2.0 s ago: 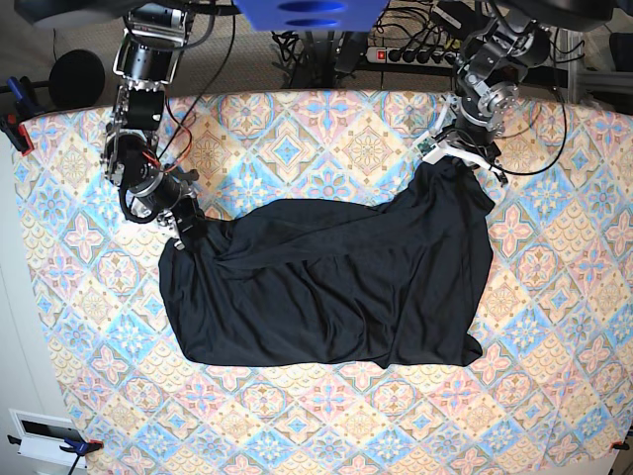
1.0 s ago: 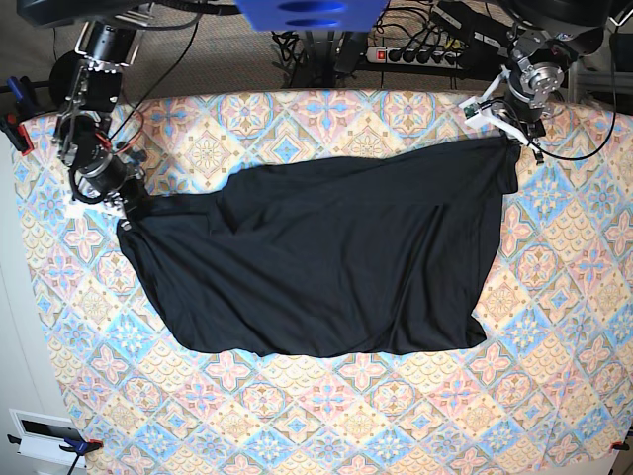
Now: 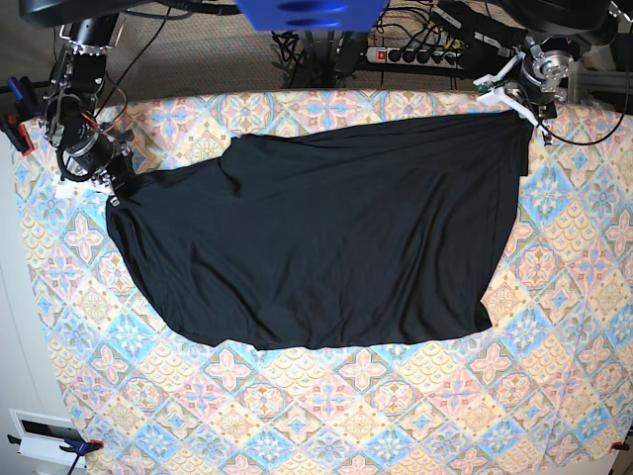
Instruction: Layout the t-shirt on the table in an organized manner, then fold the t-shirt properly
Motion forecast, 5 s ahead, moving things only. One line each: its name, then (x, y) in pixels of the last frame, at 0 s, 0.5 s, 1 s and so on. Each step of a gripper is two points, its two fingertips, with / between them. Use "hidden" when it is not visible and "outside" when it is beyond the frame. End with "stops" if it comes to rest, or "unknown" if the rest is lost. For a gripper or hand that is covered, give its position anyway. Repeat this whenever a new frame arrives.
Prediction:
robot's left gripper: (535, 134)/(534, 132) (535, 132)/(535, 130) (535, 132)/(534, 130) (539, 136)/(536, 126) (543, 149)/(536, 127) (543, 154)/(530, 131) (539, 158)/(520, 127) (533, 165)/(511, 130) (531, 191)/(500, 162) (555, 216)/(515, 207) (534, 225)/(496, 226)
robot's right gripper: (118, 196)/(118, 195) (118, 185)/(118, 184) (112, 173)/(112, 172) (108, 172)/(107, 167) (102, 173)/(97, 156) (69, 176)/(65, 158) (69, 176)/(65, 158) (67, 173)/(62, 155) (36, 185)/(31, 166) (71, 229)/(65, 212) (171, 260)/(151, 250)

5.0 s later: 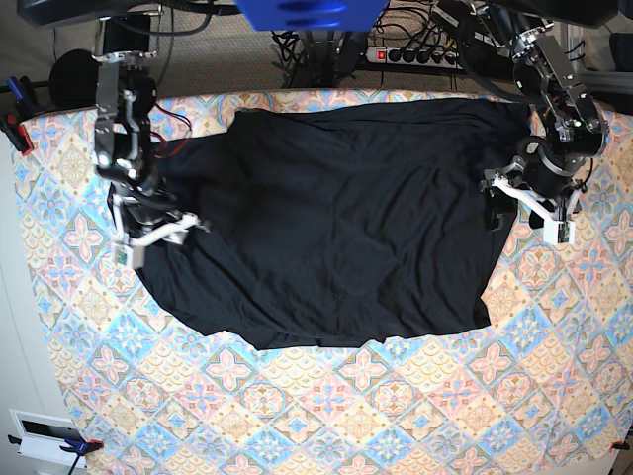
robot's left gripper: (534, 225)/(496, 226) (528, 202)/(491, 204) (523, 186)/(487, 188) (521, 178)/(485, 180) stops
robot's right gripper: (171, 260)/(151, 250) (245, 348)/(213, 347) (323, 369)/(294, 373) (306, 372)/(276, 375) (308, 331)/(279, 334) (340, 304)/(311, 308) (326, 299)/(300, 303) (310, 278)/(307, 279) (313, 269)/(310, 270) (321, 254)/(317, 256) (329, 280)/(302, 289)

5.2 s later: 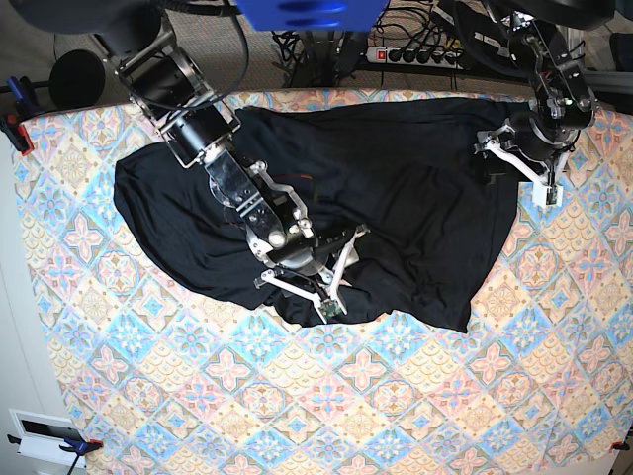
robot's left gripper: (523, 179)/(487, 181) (523, 174)/(487, 176) (523, 175)/(487, 177) (523, 175)/(487, 177) (522, 171)/(486, 173) (521, 167)/(485, 169) stops
robot's right gripper: (328, 283)/(301, 291) (305, 341)/(304, 341) (334, 317)/(333, 317) (351, 303)/(350, 304) (352, 299)/(351, 299) (333, 328)/(332, 329) (291, 377)/(279, 380) (365, 313)/(341, 333) (347, 311)/(326, 332) (339, 318)/(319, 340) (317, 333)/(317, 334)

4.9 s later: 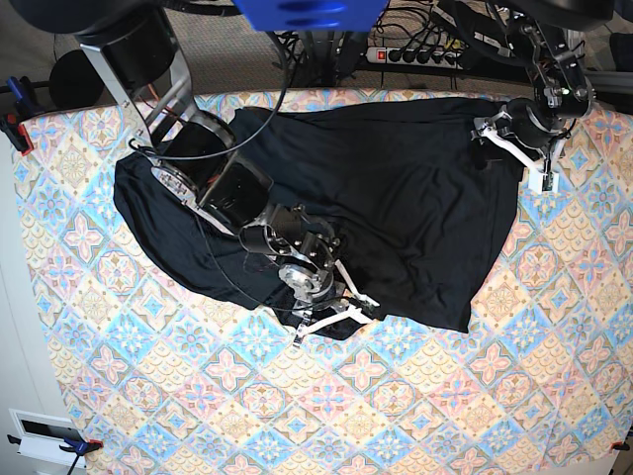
robot's right gripper: (316, 332)/(315, 334) (296, 384)/(295, 385) (295, 387)/(266, 397) (331, 323)/(310, 345) (329, 317)/(307, 337) (354, 284)/(338, 308) (351, 273)/(344, 286) (324, 321)/(310, 328) (333, 305)/(306, 308) (350, 320)/(322, 327) (347, 306)/(320, 313)

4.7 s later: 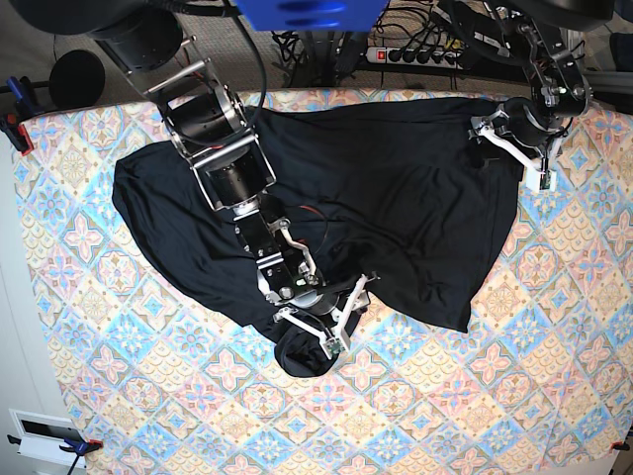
robot's left gripper: (517, 162)/(481, 165) (517, 162)/(481, 165) (517, 160)/(481, 162) (517, 160)/(481, 162) (517, 160)/(481, 163) (510, 158)/(475, 161) (510, 153)/(474, 156) stops
robot's right gripper: (352, 320)/(324, 327) (347, 306)/(320, 313) (347, 303)/(346, 304) (350, 370)/(349, 370) (308, 453)/(301, 453) (345, 419)/(310, 422) (250, 369)/(221, 382) (192, 371)/(163, 380) (214, 322)/(188, 338) (225, 313)/(199, 326) (221, 309)/(195, 320)

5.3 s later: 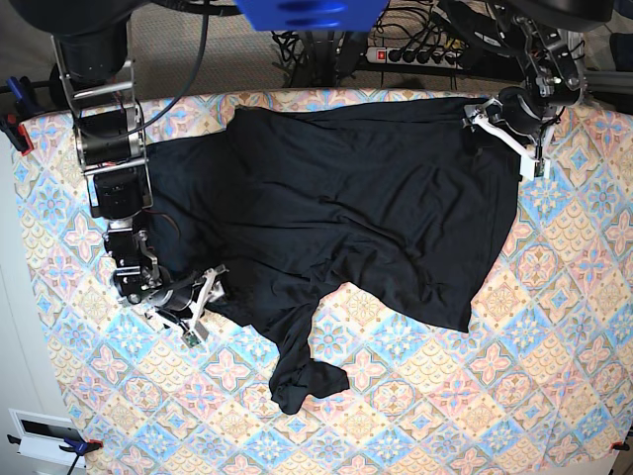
robot's left gripper: (509, 149)/(474, 152) (509, 149)/(474, 152) (509, 149)/(474, 152) (509, 150)/(474, 153) (509, 150)/(474, 152) (509, 150)/(474, 153) (509, 157)/(474, 162) (514, 164)/(480, 171) (514, 163)/(480, 170) (514, 162)/(480, 169) (514, 157)/(480, 164)
robot's right gripper: (219, 312)/(193, 323) (200, 332)/(173, 335) (221, 333)/(194, 337) (226, 325)/(200, 332) (217, 328)/(213, 329) (212, 331)/(212, 331) (191, 343)/(191, 343) (222, 327)/(207, 332) (215, 333)/(199, 336) (203, 321)/(187, 325) (205, 321)/(183, 326)

